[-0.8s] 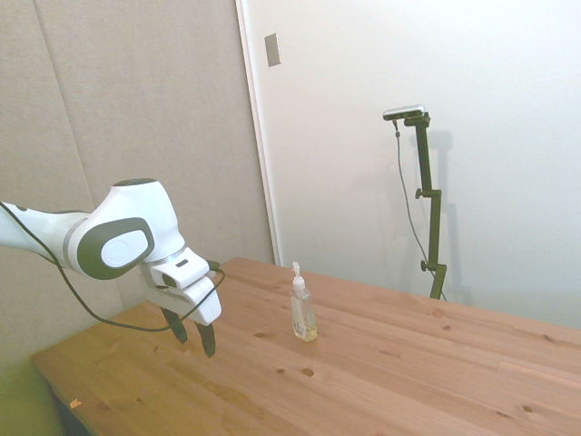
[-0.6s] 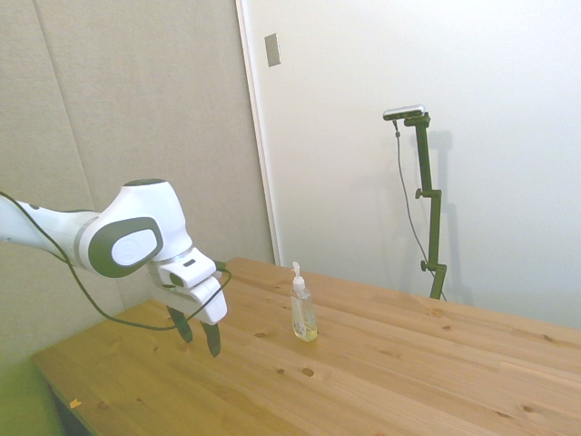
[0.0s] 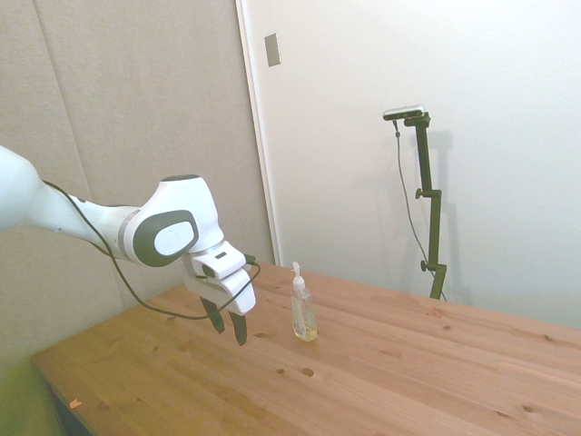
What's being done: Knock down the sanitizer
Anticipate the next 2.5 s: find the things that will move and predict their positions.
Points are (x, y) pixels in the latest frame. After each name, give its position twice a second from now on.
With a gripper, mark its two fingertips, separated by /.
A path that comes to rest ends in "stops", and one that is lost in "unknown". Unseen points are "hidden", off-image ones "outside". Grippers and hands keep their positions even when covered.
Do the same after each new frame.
clear sanitizer pump bottle: (303, 309) (303, 309) (303, 309) (307, 309) (314, 309) (322, 310)
gripper: (243, 337)/(224, 326) (267, 326)/(255, 319) (279, 324)/(275, 322) (295, 310)/(295, 310) (311, 292)/(311, 292) (326, 286)/(326, 286)

